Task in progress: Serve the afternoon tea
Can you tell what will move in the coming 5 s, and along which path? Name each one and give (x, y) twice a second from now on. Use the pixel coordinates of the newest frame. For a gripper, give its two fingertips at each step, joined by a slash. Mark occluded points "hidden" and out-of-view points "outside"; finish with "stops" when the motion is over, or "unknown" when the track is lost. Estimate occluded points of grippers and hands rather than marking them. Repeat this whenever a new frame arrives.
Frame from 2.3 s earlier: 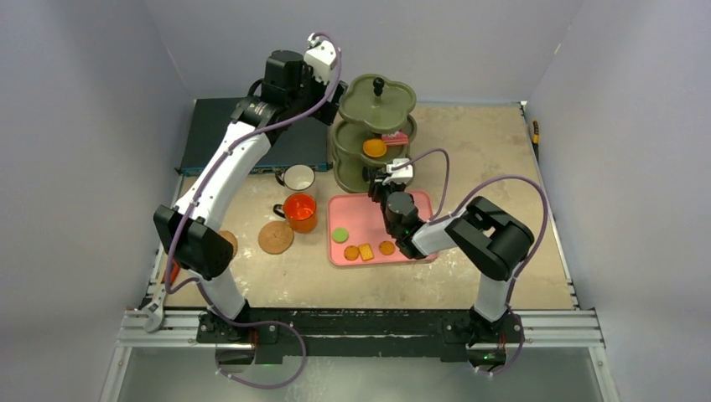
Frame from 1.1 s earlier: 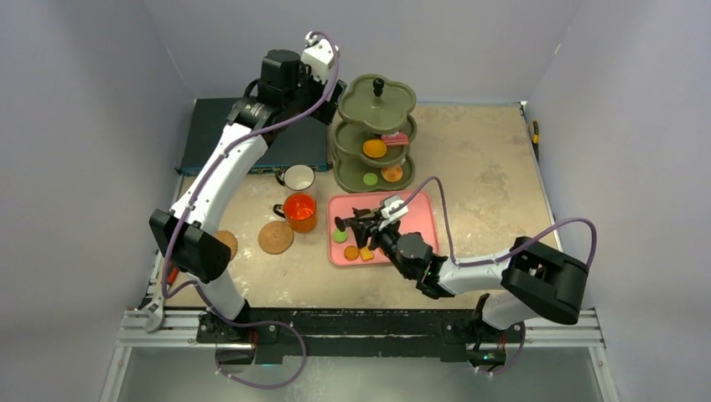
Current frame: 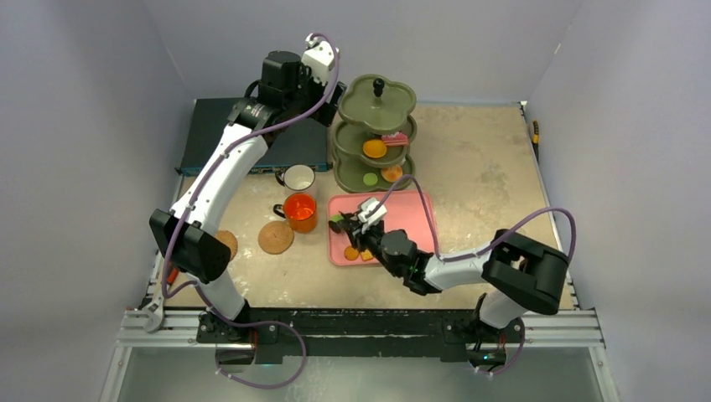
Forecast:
green macaron: (337, 219) (347, 180) (349, 171) stops
yellow rectangular biscuit: (366, 252) (366, 252) (366, 252) (366, 252) (366, 252) (366, 252) (366, 249) (362, 237) (351, 174) (346, 139) (346, 134)
black-tipped tongs: (357, 230) (361, 199) (365, 201) (369, 218) (374, 233) (378, 250) (381, 256) (377, 249) (367, 192) (361, 159) (359, 155)
robot's right gripper: (344, 221)/(351, 216) (353, 174)/(361, 172) (347, 173)/(361, 170) (353, 180)/(369, 175) (362, 227)/(377, 220) (367, 249)/(382, 242) (368, 250)/(382, 244) (367, 246)/(377, 241) (358, 172)/(370, 169) (349, 141)/(360, 138) (350, 139)/(361, 137)

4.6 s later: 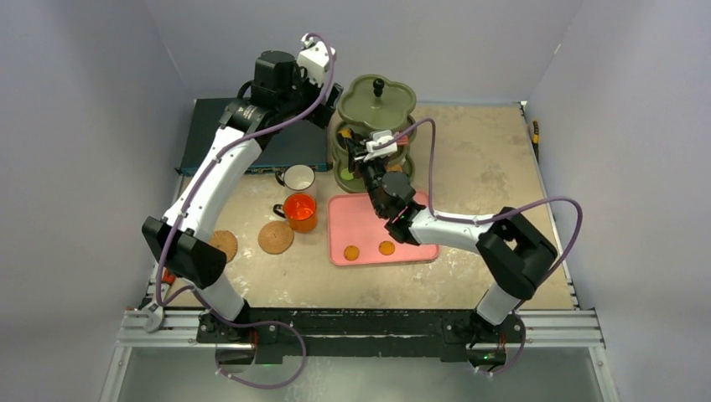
round orange cookie: (351, 253) (351, 253) (351, 253) (351, 253) (351, 253) (351, 253) (351, 253) (352, 253) hidden (372, 253) (372, 253)
black-tipped tongs: (360, 154) (359, 155) (364, 156) (368, 200) (370, 249) (369, 255) (368, 255) (370, 253) (374, 247) (380, 240) (393, 245)
robot's left gripper: (304, 90)/(334, 109) (302, 90)/(332, 109) (301, 94)/(331, 114) (268, 98)/(300, 111) (261, 116)/(292, 129) stops
robot's right gripper: (350, 140)/(361, 137) (349, 141)/(362, 138) (350, 141)/(368, 138) (350, 205)/(366, 196) (353, 246)/(367, 236) (353, 252)/(368, 241) (351, 252)/(365, 242) (356, 251)/(368, 243) (355, 237)/(365, 230) (359, 222)/(370, 216) (379, 236)/(393, 230)

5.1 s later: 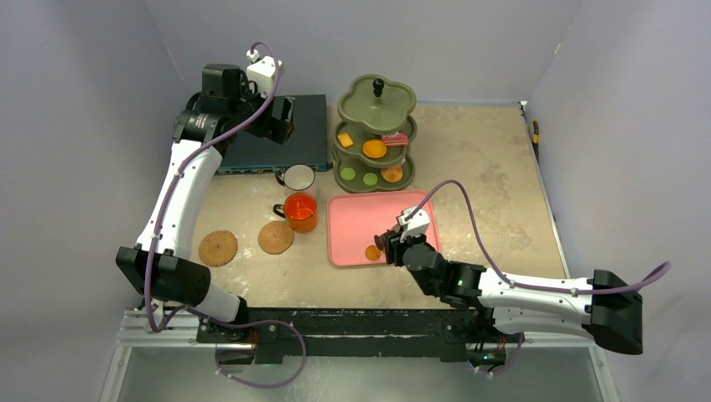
round orange cookie: hidden hidden hidden hidden hidden hidden hidden hidden (362, 127) (358, 87) hidden
black-tipped tongs: (397, 248) (399, 249) (399, 249) (399, 250) (397, 251) (393, 252) (394, 251) (390, 219) (375, 149) (368, 109) (366, 110)
robot's right gripper: (383, 237)/(397, 232) (388, 239)/(405, 235) (389, 239)/(407, 234) (388, 241)/(406, 236) (386, 243)/(405, 238) (383, 245)/(400, 241) (387, 243)/(398, 241) (379, 219)/(391, 216) (358, 119)/(371, 116) (355, 89)/(367, 86) (350, 90)/(368, 85)

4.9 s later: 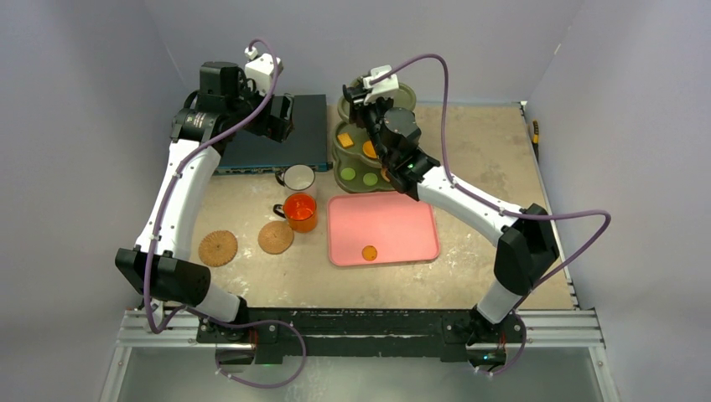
black-tipped tongs: (366, 110) (367, 114) (371, 157) (382, 217) (382, 237) (380, 248) (378, 251) (378, 252) (379, 253) (380, 253) (385, 244)
robot's right gripper: (350, 90)/(367, 85) (354, 94)/(372, 89) (353, 141)/(370, 134) (365, 210)/(380, 201) (364, 239)/(379, 231) (364, 245)/(379, 236) (363, 245)/(379, 237) (363, 245)/(379, 238) (363, 248)/(379, 241) (368, 245)/(383, 239) (373, 241)/(385, 236)

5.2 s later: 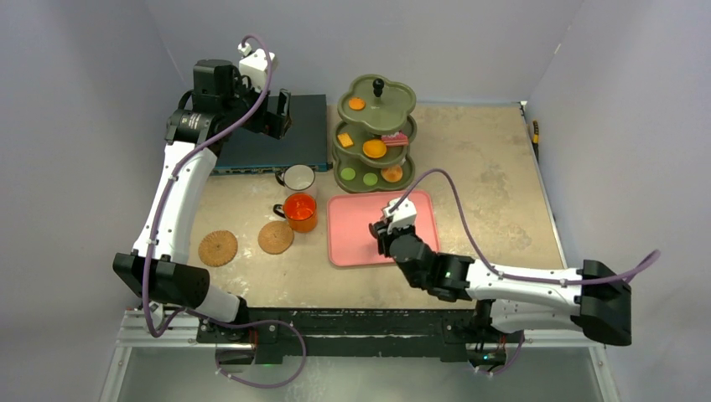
black-tipped tongs: (388, 239) (410, 166) (415, 112) (411, 100) (416, 95) (428, 123) (419, 187) (406, 222) (401, 231) (397, 228) (392, 226)
robot's right gripper: (376, 226)/(389, 221) (397, 147)/(412, 144) (409, 84)/(424, 82) (397, 84)/(414, 81) (400, 78)/(419, 75) (431, 98)/(447, 98) (407, 188)/(418, 193) (399, 218)/(408, 228) (392, 228)/(401, 240) (386, 220)/(398, 237) (380, 212)/(397, 232)

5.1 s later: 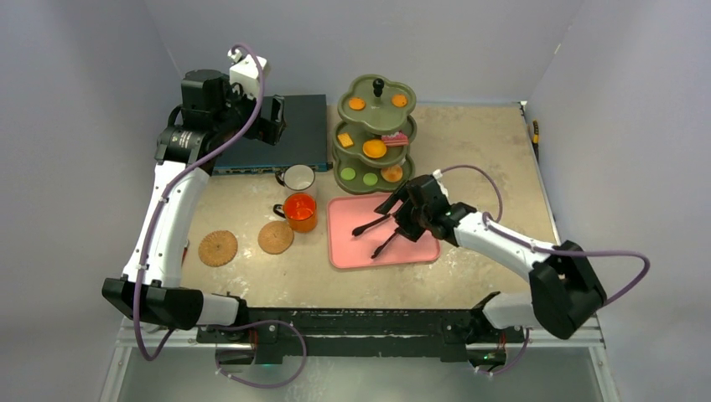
black-tipped tongs: (391, 225) (391, 225) (391, 225) (399, 224) (434, 216) (467, 208) stops
pink tray: (382, 230) (382, 230) (382, 230) (391, 229) (424, 221) (456, 213) stops
round cork coaster: (276, 237) (276, 237) (276, 237) (276, 237) (276, 237) (276, 237) (276, 237) (276, 237) (276, 237) (280, 240) (288, 247)
robot's left gripper: (252, 110)/(286, 124) (253, 112)/(286, 126) (254, 122)/(287, 134) (253, 122)/(286, 134) (253, 122)/(285, 134) (252, 122)/(284, 135) (250, 124)/(283, 137) (226, 180)/(251, 195) (239, 214)/(255, 234) (251, 213)/(265, 235) (275, 221)/(285, 245)
robot's right gripper: (376, 210)/(394, 228) (326, 239)/(344, 236) (322, 239)/(333, 234) (335, 241)/(338, 240) (377, 226)/(379, 226) (403, 210)/(404, 210) (401, 206)/(418, 206) (359, 215)/(379, 211) (360, 215)/(380, 212) (362, 217)/(381, 215) (362, 222)/(381, 219)

